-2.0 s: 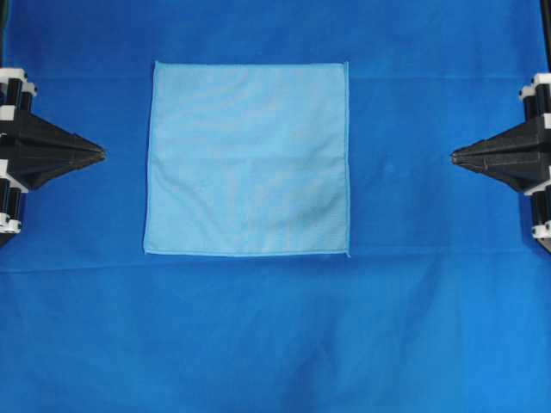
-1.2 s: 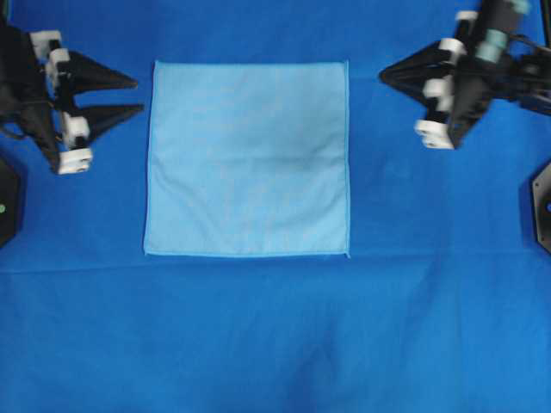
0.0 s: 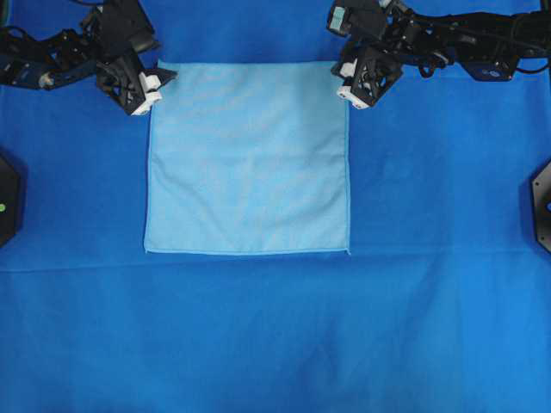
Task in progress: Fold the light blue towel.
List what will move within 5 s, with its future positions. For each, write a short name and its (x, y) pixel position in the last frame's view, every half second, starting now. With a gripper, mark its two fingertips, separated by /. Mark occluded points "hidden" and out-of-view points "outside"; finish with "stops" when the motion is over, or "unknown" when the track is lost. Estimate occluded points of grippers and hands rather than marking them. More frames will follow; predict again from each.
light blue towel: (249, 158) (248, 155) (246, 150) (246, 175) (245, 199) (245, 203) stops
robot's left gripper: (157, 39)/(178, 75) (171, 63)/(174, 69) (167, 51)/(170, 57) (169, 126)/(170, 133) (161, 215)/(160, 223) (163, 237)/(162, 244) (169, 217)/(160, 263) (169, 158)/(168, 201) (167, 135)/(171, 176) (164, 146)/(166, 170) (162, 156)/(163, 162)
robot's right gripper: (330, 76)/(347, 43) (336, 67)/(343, 55) (334, 62)/(340, 49) (334, 127)/(340, 113) (333, 214)/(336, 198) (333, 230)/(336, 215) (328, 249)/(338, 197) (324, 187)/(339, 140) (327, 176)/(343, 133) (329, 172)/(341, 140) (330, 165)/(336, 151)

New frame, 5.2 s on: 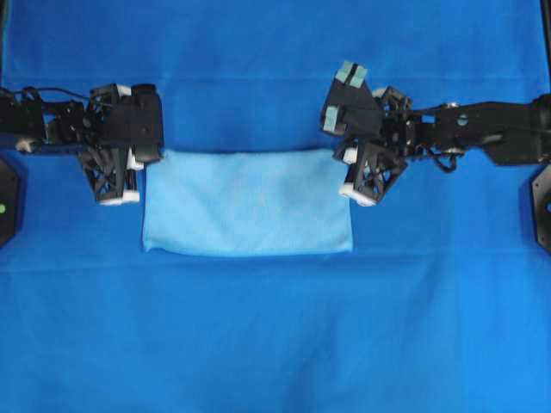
light blue towel: (247, 203) (247, 162) (245, 156) (271, 145) (296, 147) (319, 153) (324, 158) (327, 163) (329, 168) (320, 173) (310, 175)
robot's left gripper: (166, 151)/(166, 158) (154, 130)/(154, 138) (144, 131)/(144, 139) (189, 200)/(188, 208) (306, 253)/(304, 261) (339, 258)/(337, 267) (413, 272)/(411, 281) (363, 269)/(361, 277) (298, 264)/(297, 272) (297, 261)/(291, 289) (269, 230)/(257, 286)
robot's right gripper: (330, 162)/(336, 148) (339, 140)/(345, 124) (343, 134)/(349, 118) (342, 61)/(351, 46) (313, 24)/(322, 8) (319, 27)/(328, 12) (391, 37)/(401, 22) (353, 49)/(362, 35) (307, 57)/(314, 43) (299, 70)/(320, 32) (314, 69)/(339, 27)

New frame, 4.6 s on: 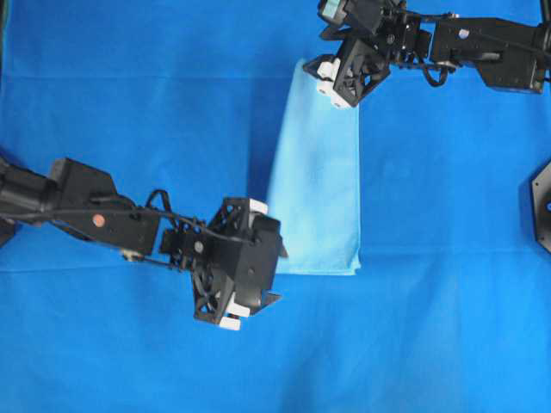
light blue towel: (317, 175) (307, 175) (307, 175) (307, 175) (307, 175) (307, 175) (307, 175) (310, 166) (307, 159) (307, 164) (306, 195)
robot's left gripper: (295, 253)/(283, 303) (258, 218)/(248, 275) (213, 154)/(210, 212) (190, 136)/(190, 195) (232, 78)/(244, 130) (258, 54)/(276, 97) (263, 56)/(281, 93) (272, 74)/(274, 81) (278, 59)/(280, 66) (276, 71)/(278, 79) (264, 173)/(265, 181)
robot's right gripper: (299, 71)/(324, 27) (325, 73)/(351, 29) (384, 153)/(398, 102) (393, 167)/(404, 116) (370, 101)/(392, 57) (336, 96)/(357, 56) (340, 98)/(361, 60) (347, 87)/(355, 73) (348, 75)/(358, 62) (347, 88)/(357, 73) (348, 167)/(356, 150)

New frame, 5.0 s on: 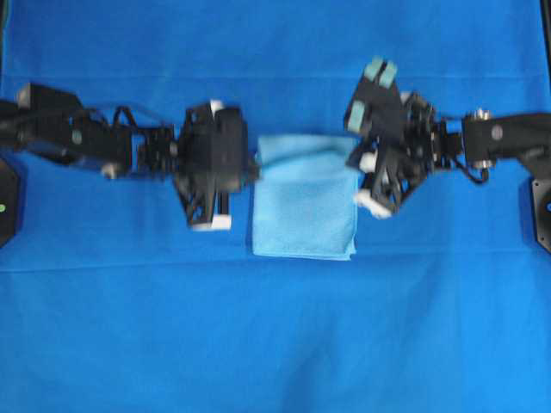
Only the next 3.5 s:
light blue towel: (306, 196) (306, 202) (306, 207) stops
robot's left gripper: (264, 176)/(264, 184) (258, 227)/(258, 235) (265, 229)/(264, 237) (267, 205)/(261, 260) (224, 183)/(215, 245) (119, 157)/(108, 223) (81, 141)/(76, 202) (80, 137)/(77, 198)
robot's right gripper: (348, 169)/(356, 153) (353, 215)/(359, 198) (344, 223)/(351, 202) (343, 241)/(357, 195) (364, 247)/(374, 189) (451, 209)/(454, 147) (478, 197)/(482, 142) (475, 189)/(481, 135)

